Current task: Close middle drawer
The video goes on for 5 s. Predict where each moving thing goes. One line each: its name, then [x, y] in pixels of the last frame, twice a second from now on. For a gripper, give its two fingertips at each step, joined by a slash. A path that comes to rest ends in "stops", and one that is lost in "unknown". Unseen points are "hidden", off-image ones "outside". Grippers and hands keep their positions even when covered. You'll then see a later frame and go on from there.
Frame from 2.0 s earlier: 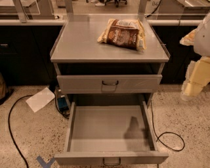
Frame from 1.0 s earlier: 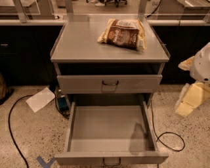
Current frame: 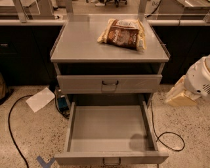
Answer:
robot gripper: [166, 97]/[165, 102] [158, 102]/[158, 105] [138, 111]/[138, 114] [134, 119]/[134, 122] [136, 125]/[136, 128] [141, 144]/[141, 147] [141, 157]/[141, 159] [138, 159]/[138, 162] [131, 164]/[131, 166] [125, 164]/[125, 166] [119, 160]/[119, 162]

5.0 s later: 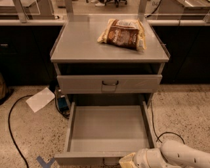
gray drawer with metal handle: [110, 131] [110, 129] [110, 126] [110, 123] [110, 123] [109, 120] [109, 117] [109, 116] [110, 114] [109, 110] [109, 108]
robot gripper: [119, 160]/[119, 162] [116, 157]/[116, 159] [114, 153]/[114, 155] [113, 149]/[113, 152] [112, 148]/[112, 150] [113, 144]/[113, 146] [113, 141]/[113, 143] [114, 139]/[114, 142] [115, 135]/[115, 137] [116, 132]/[116, 134] [117, 129]/[117, 131]

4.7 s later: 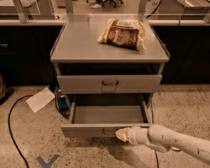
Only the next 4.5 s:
gray drawer with metal handle: [109, 110] [109, 106] [109, 105] [109, 104] [109, 101] [109, 100] [109, 98] [109, 95] [109, 94] [109, 93]
robot gripper: [116, 132]/[116, 134] [118, 128]/[118, 130] [118, 124]/[118, 126] [118, 121]/[118, 123] [118, 118]/[118, 120] [119, 115]/[119, 117] [120, 112]/[120, 114] [120, 109]/[120, 111] [119, 106]/[119, 108] [119, 104]/[119, 106]

